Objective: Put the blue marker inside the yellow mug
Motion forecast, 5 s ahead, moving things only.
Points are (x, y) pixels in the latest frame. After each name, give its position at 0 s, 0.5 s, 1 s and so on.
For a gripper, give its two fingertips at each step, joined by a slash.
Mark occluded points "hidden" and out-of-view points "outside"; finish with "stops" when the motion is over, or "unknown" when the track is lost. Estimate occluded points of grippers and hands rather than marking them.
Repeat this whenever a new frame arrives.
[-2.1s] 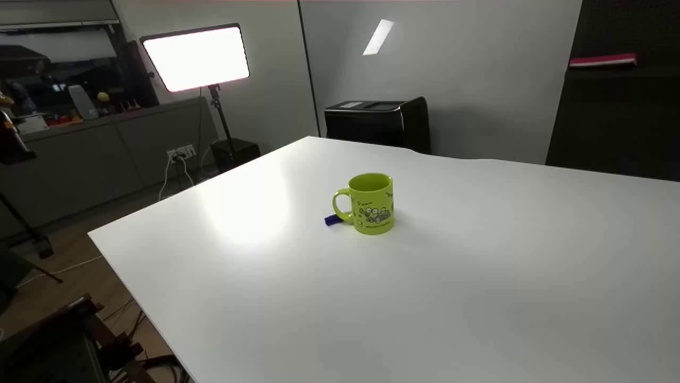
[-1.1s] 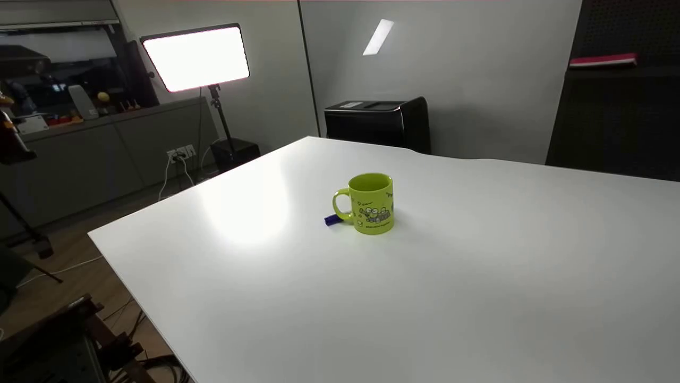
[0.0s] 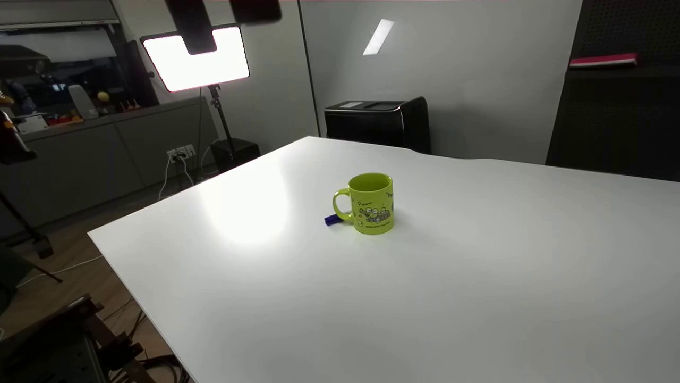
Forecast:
gripper: (260, 19)/(207, 50) (271, 98)/(243, 96) (293, 138)/(276, 127) (297, 142)/(281, 131) (297, 142)/(282, 130) (286, 176)/(272, 163) (296, 199)/(281, 183) (317, 201)/(303, 184) (340, 196)/(326, 180) (336, 219)/(326, 202) (338, 222)/(329, 204)

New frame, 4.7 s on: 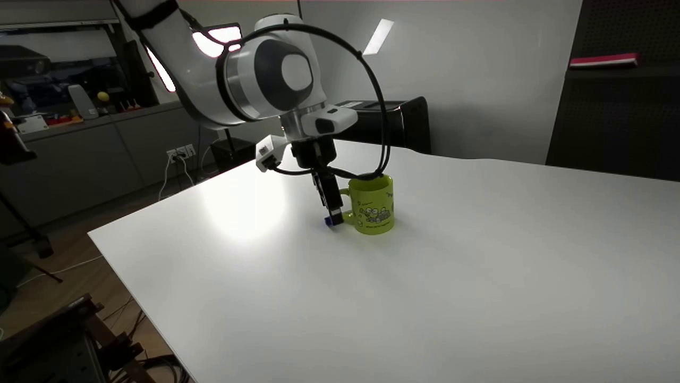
blue-capped marker: (352, 215) (352, 215) (352, 215) (352, 215) (352, 215) (353, 213) (356, 211) (352, 203) (339, 180) (345, 166) (351, 152)
gripper: (338, 223)/(328, 205) (336, 223)/(328, 205) (337, 226)/(329, 208) (336, 224)/(329, 206) (330, 230)/(324, 213) (333, 226)/(330, 216) (341, 216)/(340, 212) (340, 213)/(339, 210) (320, 183)/(319, 180) (328, 150)/(326, 148) (328, 135)/(327, 133)

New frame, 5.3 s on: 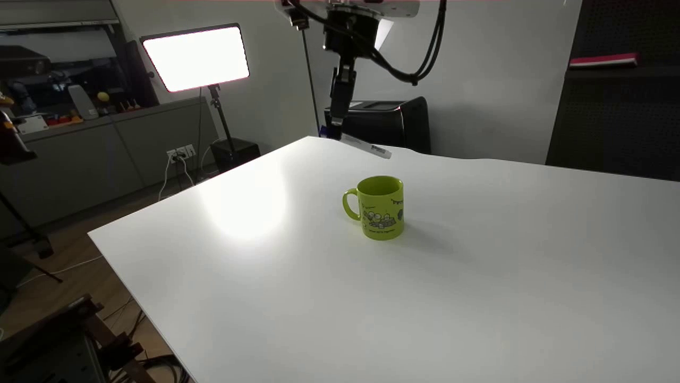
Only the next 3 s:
blue-capped marker: (355, 143) (354, 156) (353, 168) (357, 176) (361, 183) (366, 190) (371, 196)
gripper: (336, 139)/(336, 137) (339, 153)/(339, 149) (335, 165)/(336, 161) (343, 174)/(343, 170) (348, 182)/(348, 178) (349, 183)/(350, 173) (345, 149)/(337, 138)

